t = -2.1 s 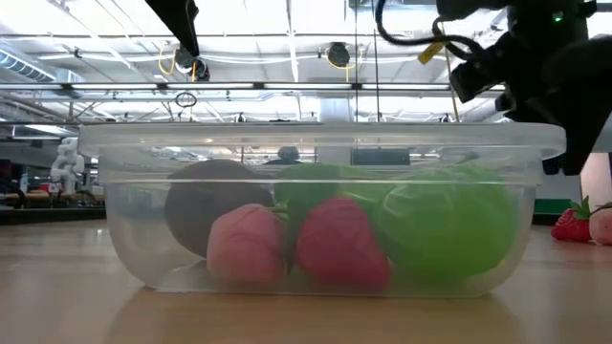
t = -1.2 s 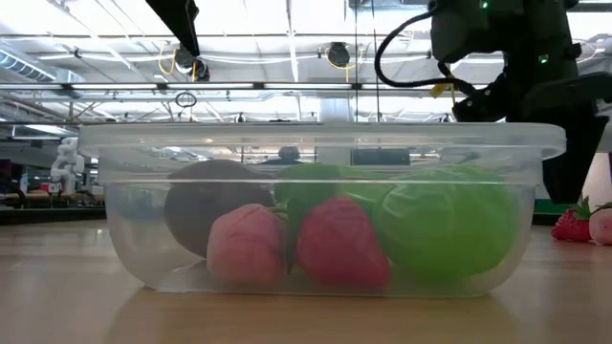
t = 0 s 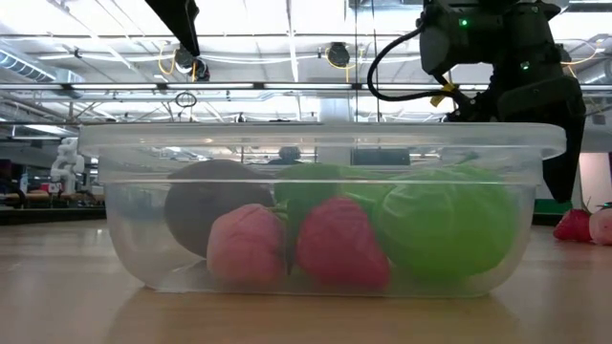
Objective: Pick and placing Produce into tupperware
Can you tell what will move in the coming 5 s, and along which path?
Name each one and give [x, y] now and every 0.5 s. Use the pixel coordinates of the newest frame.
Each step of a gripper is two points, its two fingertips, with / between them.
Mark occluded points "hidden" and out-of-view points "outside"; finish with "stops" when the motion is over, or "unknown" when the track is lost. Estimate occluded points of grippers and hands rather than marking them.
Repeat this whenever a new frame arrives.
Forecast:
red strawberry: [575, 224] [575, 224] [575, 224] [575, 224] [579, 224] [582, 224] [581, 224] [565, 224] [549, 223] stops
robot's right gripper: [562, 192]/[562, 192] [573, 191]/[572, 191] [569, 191]/[568, 191] [566, 193]/[566, 193] [593, 221]/[592, 218] [592, 221]/[591, 218] [608, 217]/[607, 216] [579, 219]/[580, 219] [575, 219]/[576, 220] [548, 217]/[553, 222] [540, 217]/[548, 222]

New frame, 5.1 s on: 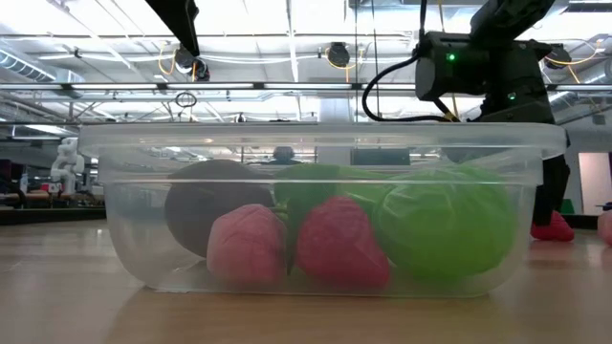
red strawberry: [551, 224] [551, 224] [550, 224] [543, 218] [469, 164] [381, 11] [371, 48] [375, 107] [392, 146] [400, 148] [401, 139]
robot's right gripper: [540, 217]/[548, 222] [541, 218]/[548, 221] [543, 218]/[548, 220] [533, 211]/[538, 217] [469, 165]/[474, 179] outside [366, 2]/[361, 38] [391, 111]/[386, 132] [400, 137]/[393, 154] [416, 164]/[406, 179] [412, 136]/[404, 162]

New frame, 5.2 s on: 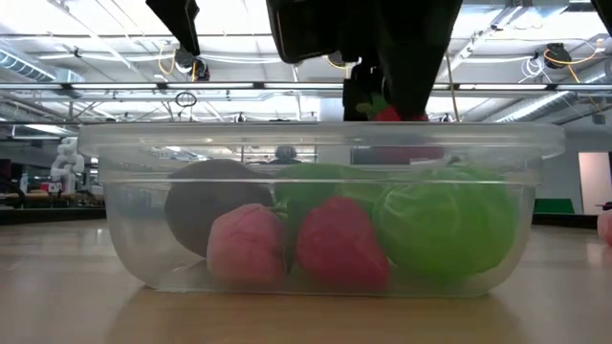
red strawberry: [402, 136] [387, 169] [392, 169] stops
robot's right gripper: [412, 122]/[402, 156] [410, 111]/[396, 157] [439, 92]/[432, 116] [511, 100]/[501, 107] [604, 173]/[593, 176] [603, 195]/[593, 199] [606, 196]/[596, 199] outside/[610, 218] outside outside outside

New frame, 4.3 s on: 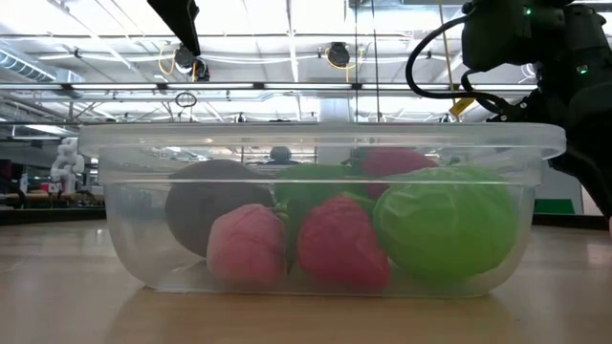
red strawberry: [392, 169] [392, 169] [392, 169] [392, 169] [392, 169] [392, 169] [392, 169] [392, 169] [398, 171] [405, 175] [405, 175]
pink peach: [610, 227] hidden hidden hidden [471, 72] [416, 45] [354, 48] [355, 39] [362, 87] [359, 112] [355, 112]
robot's right gripper: outside outside outside outside [524, 132]/[521, 154] outside [363, 61]/[355, 84] [358, 20]/[347, 58] [374, 96]/[362, 126] [376, 125]/[364, 150] [373, 115]/[361, 150]

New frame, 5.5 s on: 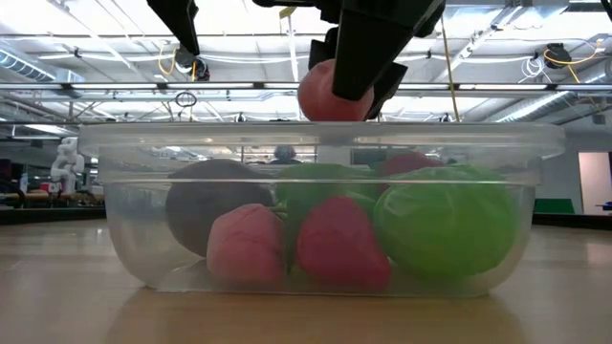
pink peach: [336, 94] [352, 92] [354, 90] [357, 141] [359, 172] stops
robot's left gripper: [198, 56]/[195, 54] [198, 56]/[195, 54] [198, 56]/[195, 54] [198, 56]/[195, 54] [204, 36]/[200, 35] outside outside [117, 35]/outside [138, 60]/[113, 33] [142, 66]/[130, 47] [136, 50]/[123, 28]
robot's right gripper: [348, 100]/[336, 139] [370, 98]/[354, 140] [373, 94]/[355, 138] [377, 111]/[358, 153] [332, 55]/[310, 100] outside outside outside/[493, 1] [503, 37]/[477, 59] [458, 71]/[446, 85] [463, 59]/[447, 75]

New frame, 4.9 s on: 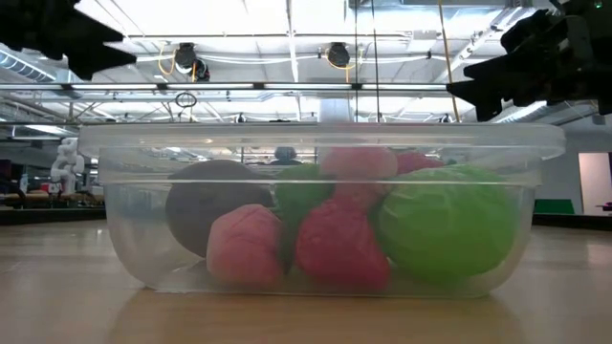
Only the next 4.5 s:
robot's left gripper: [138, 62]/[124, 42] [147, 59]/[131, 37] [153, 78]/[139, 57] [158, 67]/[141, 43] [158, 67]/[143, 40] [156, 64]/[141, 37] stops
robot's right gripper: [462, 63]/[446, 79] [477, 49]/[459, 66] [484, 74]/[466, 89] [501, 55]/[476, 71] [493, 59]/[470, 75] [488, 74]/[466, 88] stops

